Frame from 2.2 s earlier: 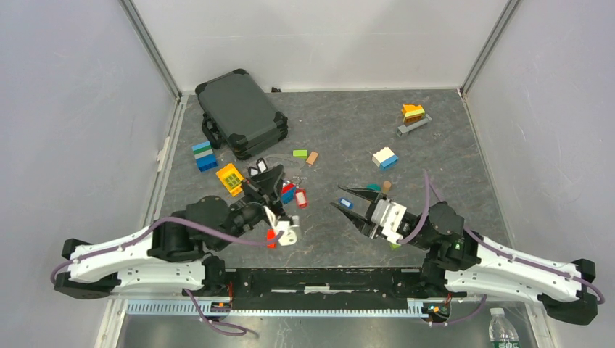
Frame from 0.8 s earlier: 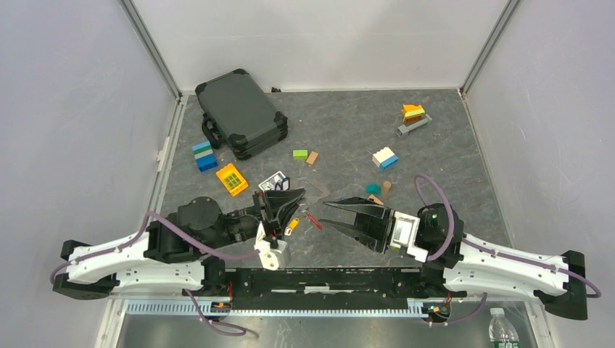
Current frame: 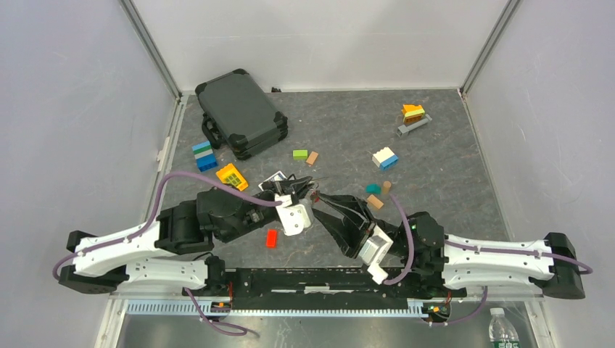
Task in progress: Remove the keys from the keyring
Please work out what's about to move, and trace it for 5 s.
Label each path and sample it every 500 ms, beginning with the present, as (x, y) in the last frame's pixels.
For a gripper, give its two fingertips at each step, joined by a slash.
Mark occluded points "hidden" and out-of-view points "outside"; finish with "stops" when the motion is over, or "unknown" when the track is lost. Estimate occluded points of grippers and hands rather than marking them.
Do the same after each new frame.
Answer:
metal keyring with colored key tags: (313, 192) (314, 195) (314, 196) hidden hidden hidden hidden hidden hidden (318, 213) (326, 223)
robot's left gripper: (312, 180)/(313, 180) (312, 182)/(312, 182) (314, 187)/(315, 188) (314, 189)/(314, 190) (314, 192)/(314, 193) (317, 193)/(317, 194) (319, 194)/(319, 195) (319, 195)/(319, 196) (318, 195)/(318, 196) (319, 204)/(319, 205) (319, 211)/(320, 216)
robot's right gripper: (309, 208)/(315, 196) (313, 202)/(323, 191) (305, 204)/(315, 191) (309, 197)/(316, 190) (318, 192)/(326, 186) (320, 192)/(325, 188) (322, 194)/(324, 192) (325, 193)/(326, 192) (327, 193)/(327, 193) (327, 205)/(327, 205) (326, 210)/(326, 210)

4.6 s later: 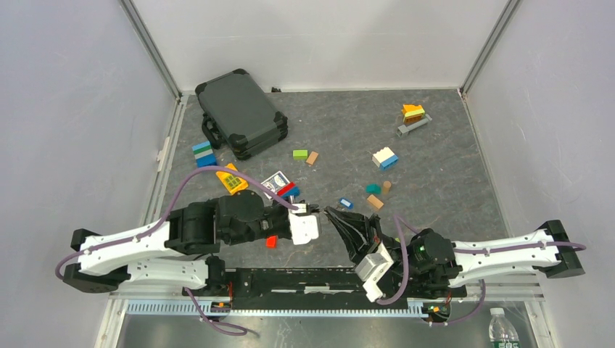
metal keyring with colored key tags: (318, 213) (328, 227) (324, 238) (333, 250) (337, 257) (336, 259) (330, 263) (321, 259) (317, 244) (312, 243) hidden
robot's left gripper: (318, 208)/(318, 209) (315, 212)/(317, 222) (313, 215)/(315, 236) (319, 234)/(319, 246) (321, 238)/(321, 248) (323, 250)/(321, 260) (328, 253)/(327, 258) (326, 253)/(326, 253) (314, 231)/(314, 231) (308, 225)/(308, 225) (305, 226)/(305, 226)
robot's right gripper: (325, 208)/(325, 208) (329, 208)/(329, 208) (334, 216)/(334, 216) (335, 240)/(335, 240) (329, 255)/(329, 255) (327, 259)/(327, 259) (328, 259)/(328, 259) (327, 257)/(327, 256) (324, 242)/(326, 223) (314, 232)/(317, 222) (310, 233)/(315, 220)

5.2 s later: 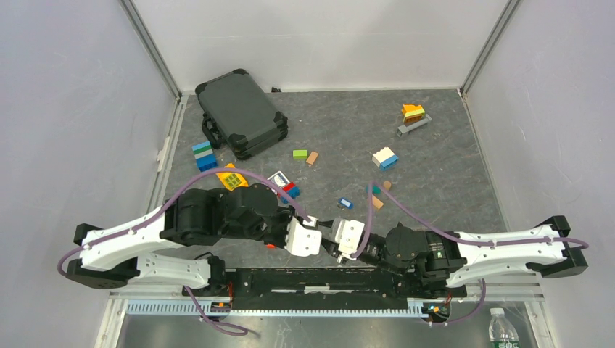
robot's left gripper: (306, 227)/(306, 227) (305, 228)/(305, 228) (298, 218)/(298, 230) (298, 230)/(298, 242) (314, 243)/(313, 252) (323, 247)/(322, 253) (322, 248)/(322, 250) (318, 245)/(317, 248) (314, 242)/(313, 249) (320, 245)/(319, 248) (313, 246)/(312, 253)
robot's right gripper: (308, 230)/(312, 221) (307, 225)/(307, 225) (311, 234)/(311, 234) (319, 243)/(319, 243) (323, 248)/(323, 248) (319, 249)/(319, 249) (319, 248)/(319, 248) (323, 247)/(323, 247) (326, 249)/(326, 249) (317, 254)/(317, 254) (319, 251)/(319, 251)

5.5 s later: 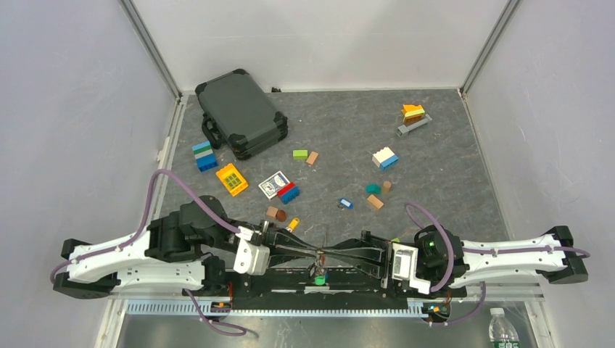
metal keyring with colored key tags: (320, 260) (320, 261) (320, 261) (320, 260) (308, 261) (308, 253) (311, 244) (312, 239) (308, 238) (318, 237) (315, 240)
robot's left gripper: (318, 252)/(317, 256) (319, 254)/(319, 254) (320, 253)/(320, 253) (319, 250)/(319, 250) (307, 251)/(307, 251) (301, 247)/(301, 247) (306, 232)/(306, 232) (307, 226)/(307, 226) (307, 226)/(307, 226) (306, 220)/(304, 228) (313, 225)/(312, 232)
robot's right gripper: (319, 251)/(319, 251) (319, 252)/(319, 252) (318, 251)/(318, 251) (325, 253)/(326, 241) (321, 259)/(321, 248) (325, 247)/(327, 236) (322, 240)/(324, 231) (304, 233)/(306, 226) (309, 225)/(309, 225) (312, 227)/(312, 227) (313, 231)/(313, 231)

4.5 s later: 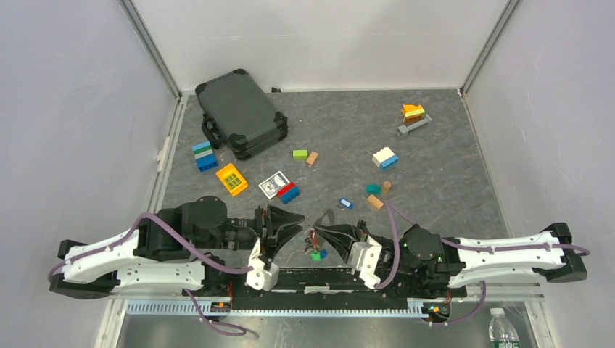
robot's left gripper: (306, 220)/(304, 228) (313, 226)/(312, 232) (315, 229)/(314, 234) stops

